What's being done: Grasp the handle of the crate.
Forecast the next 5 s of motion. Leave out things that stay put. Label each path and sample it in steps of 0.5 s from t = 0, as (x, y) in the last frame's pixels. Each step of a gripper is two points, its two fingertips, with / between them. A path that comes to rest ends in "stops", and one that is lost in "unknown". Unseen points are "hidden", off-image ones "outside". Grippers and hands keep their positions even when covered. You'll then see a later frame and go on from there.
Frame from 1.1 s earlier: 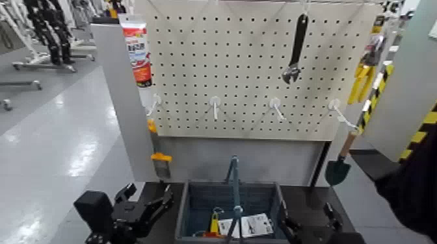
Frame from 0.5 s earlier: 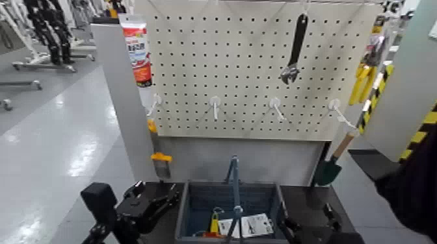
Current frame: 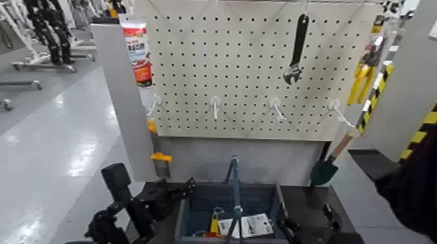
blue-gray crate with handle: (232, 211) (232, 211) (232, 211) (232, 211) (232, 211) (232, 211) (234, 212) (237, 213) (240, 215) (241, 217) (237, 217)
left gripper: (163, 182)/(192, 184) (189, 183)/(212, 179) (211, 185)/(226, 173) (224, 188)/(237, 168) (232, 192)/(245, 168) (236, 191)/(247, 168) (248, 185)/(251, 175) (250, 189)/(254, 179) (252, 193)/(257, 184) (255, 198)/(259, 189) (252, 200)/(256, 192)
right gripper: (283, 205)/(326, 206) (281, 204)/(325, 205) (279, 203)/(323, 204) (278, 202)/(322, 203) (276, 200)/(319, 202) (275, 200)/(318, 201) (276, 200)/(319, 202) (279, 201)/(322, 202) (281, 201)/(324, 203) stops

